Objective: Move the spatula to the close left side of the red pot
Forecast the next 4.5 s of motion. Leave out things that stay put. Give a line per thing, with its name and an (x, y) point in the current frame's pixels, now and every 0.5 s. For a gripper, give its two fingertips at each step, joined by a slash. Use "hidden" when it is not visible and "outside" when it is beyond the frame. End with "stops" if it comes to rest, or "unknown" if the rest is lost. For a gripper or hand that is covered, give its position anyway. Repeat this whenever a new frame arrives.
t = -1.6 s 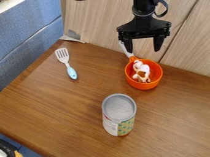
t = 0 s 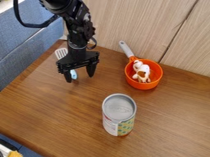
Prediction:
white spatula with light blue handle: (66, 62) (66, 62) (65, 62) (70, 58) (78, 51) (116, 54) (120, 67) (115, 74) (113, 78) (113, 80)
black robot gripper: (69, 82)/(91, 77) (69, 81)/(86, 77) (69, 79)/(80, 78) (73, 75)/(83, 75) (80, 70)/(90, 69) (113, 72)/(123, 72) (114, 86)/(126, 87) (109, 94)/(121, 94) (107, 97)/(121, 97) (106, 99)/(122, 99)

